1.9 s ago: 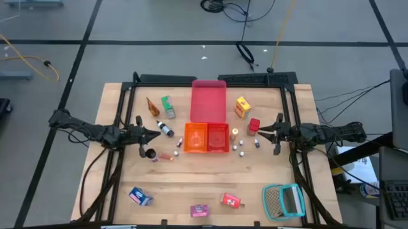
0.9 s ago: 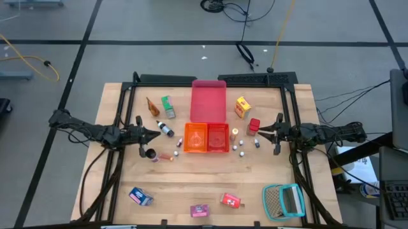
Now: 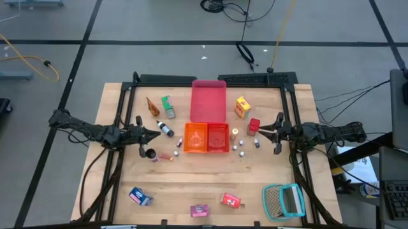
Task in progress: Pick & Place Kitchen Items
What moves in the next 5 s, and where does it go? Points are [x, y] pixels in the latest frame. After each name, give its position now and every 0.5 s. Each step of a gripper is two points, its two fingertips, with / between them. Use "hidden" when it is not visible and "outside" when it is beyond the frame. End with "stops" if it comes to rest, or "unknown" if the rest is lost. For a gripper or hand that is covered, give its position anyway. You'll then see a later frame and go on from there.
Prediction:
small dark bottle with white cap: [257, 143] [257, 143] [257, 143] [257, 143] [257, 143] hidden hidden hidden [238, 138] [219, 134] [215, 125]
robot's right gripper: [259, 131]/[259, 128] [257, 133]/[257, 130] [251, 141]/[251, 138] [253, 146]/[254, 141] [257, 144]/[260, 140] [254, 144]/[258, 141] [255, 145]/[259, 142] [252, 145]/[253, 143] [233, 140]/[234, 138] [217, 134]/[217, 132] [213, 125]/[214, 123]

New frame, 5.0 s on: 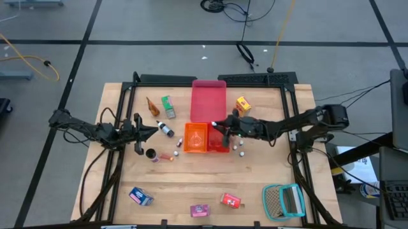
small dark bottle with white cap: [215, 125] [215, 121] [215, 138] [218, 145] [219, 150] stops
robot's left gripper: [159, 129]/[159, 130] [161, 127]/[161, 127] [165, 125]/[166, 126] [171, 131]/[171, 132] [173, 135]/[174, 137] [175, 141]/[178, 146] [176, 143]/[179, 147] [176, 140]/[180, 144] [176, 142]/[180, 146] [177, 143]/[178, 144] [173, 143]/[174, 144]

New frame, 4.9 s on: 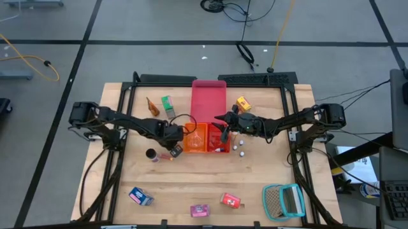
small purple bottle with white cap: hidden [175, 132] [187, 131] [203, 129] [207, 129] [208, 129] [209, 128] [214, 131] [217, 141] [220, 145] [221, 144]
robot's left gripper: [173, 144]/[174, 145] [171, 136]/[172, 136] [193, 127]/[194, 128] [204, 130]/[205, 131] [208, 130]/[209, 131] [208, 130]/[209, 132] [202, 130]/[203, 133] [183, 133]/[184, 135] [177, 139]/[178, 142] [169, 154]/[169, 157] [169, 153]/[169, 158]
robot's right gripper: [212, 123]/[214, 118] [212, 123]/[214, 118] [208, 131]/[209, 126] [208, 131]/[208, 126] [208, 131]/[208, 125] [208, 131]/[208, 129] [209, 129]/[209, 127] [214, 130]/[214, 128] [214, 130]/[215, 125] stops

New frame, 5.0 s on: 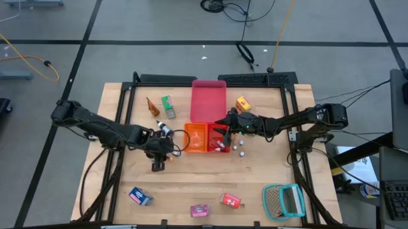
pink bottle with orange cap: [166, 156] hidden hidden hidden hidden hidden hidden hidden [204, 141] [207, 139] [210, 136]
robot's left gripper: [169, 153]/[169, 158] [168, 155]/[168, 162] [168, 154]/[168, 161] [170, 152]/[169, 159] [169, 157]/[168, 162] [169, 159]/[169, 160] [179, 156]/[179, 158] [198, 154]/[198, 155] [205, 142]/[205, 144] [212, 135]/[212, 137] [213, 133]/[213, 135]
robot's right gripper: [213, 128]/[215, 123] [213, 128]/[214, 123] [213, 128]/[214, 123] [213, 128]/[214, 123] [213, 128]/[214, 123] [213, 128]/[214, 123] [213, 128]/[214, 123] [213, 129]/[215, 123] [212, 131]/[214, 125] [210, 137]/[211, 131] [209, 139]/[209, 133]

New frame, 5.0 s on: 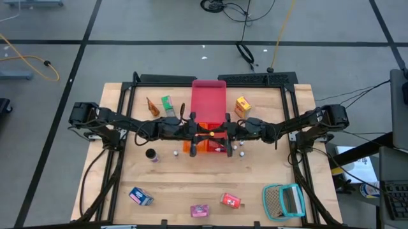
pink bottle with orange cap: [210, 136] [214, 134] [217, 131] [222, 129] [223, 126] [223, 125] [221, 125] [219, 128] [215, 132] stops
robot's left gripper: [213, 133]/[213, 135] [213, 133]/[213, 136] [209, 126]/[210, 131] [205, 129]/[206, 134] stops
robot's right gripper: [209, 139]/[209, 133] [209, 134]/[209, 134] [213, 132]/[213, 131] [221, 128]/[221, 128] [221, 124]/[221, 122] [222, 126]/[222, 123] [219, 126]/[220, 123] [219, 127]/[220, 123] [220, 127]/[221, 121] [229, 130]/[230, 123] [232, 133]/[234, 126]

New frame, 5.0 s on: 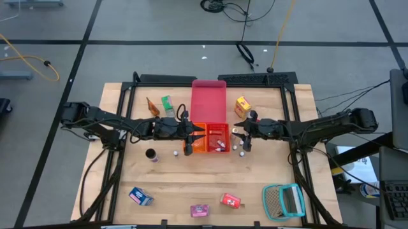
tan bottle with cream cap: [234, 135] [234, 135] [234, 135] [234, 135] [234, 134] [230, 130] [226, 131] [224, 133] [221, 134] [219, 136] [218, 136]
robot's right gripper: [232, 133]/[234, 126] [234, 133]/[236, 125] [236, 132]/[239, 125] [232, 134]/[234, 128] [232, 132]/[233, 128] [228, 128]/[229, 124] [224, 130]/[225, 126] [220, 134]/[221, 129] [218, 136]/[219, 131] [217, 136]/[218, 131] [216, 135]/[218, 128]

